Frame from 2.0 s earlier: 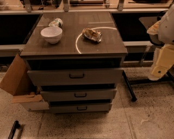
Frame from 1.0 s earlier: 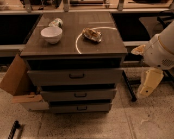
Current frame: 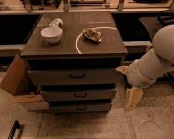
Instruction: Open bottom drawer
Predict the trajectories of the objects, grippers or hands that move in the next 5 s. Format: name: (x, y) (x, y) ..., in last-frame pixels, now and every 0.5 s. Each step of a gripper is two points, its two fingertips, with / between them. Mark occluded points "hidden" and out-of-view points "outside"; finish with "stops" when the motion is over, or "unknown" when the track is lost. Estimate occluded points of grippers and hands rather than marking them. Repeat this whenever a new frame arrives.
robot gripper with yellow fingers: (116, 69)/(128, 109) (108, 80)/(118, 117) (105, 84)/(115, 119) (101, 90)/(110, 123) (97, 98)/(104, 129) (94, 101)/(101, 132) (96, 104)/(101, 134) (98, 106)/(104, 134) (97, 108)/(103, 133) (97, 109)/(102, 133) (96, 108)/(100, 131)

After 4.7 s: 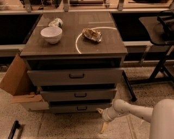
gray drawer with black handle: (80, 107) (80, 107) (80, 107) (80, 107) (80, 107) (80, 107) (80, 107) (80, 108) (80, 110) stops
robot gripper with yellow fingers: (97, 109)/(101, 133) (96, 107)/(100, 130) (96, 106)/(99, 128) (95, 104)/(98, 125) (94, 103)/(97, 124) (93, 102)/(96, 123) (92, 102)/(95, 122) (92, 103)/(93, 120) (92, 107)/(92, 116) (91, 109)/(92, 116) (91, 108)/(93, 118)

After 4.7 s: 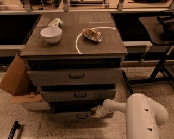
gray drawer with black handle: (80, 111) (80, 111) (80, 111) (80, 111) (80, 111) (80, 112) (80, 112) (81, 115) (81, 117) stops
robot gripper with yellow fingers: (91, 110)/(92, 116) (91, 108)/(93, 120) (91, 106)/(94, 123) (91, 104)/(94, 125) (91, 104)/(95, 126) (91, 107)/(94, 126) (91, 111)/(93, 124) (91, 117)/(93, 126) (92, 122)/(93, 129) (91, 122)/(92, 129) (92, 122)/(95, 132)

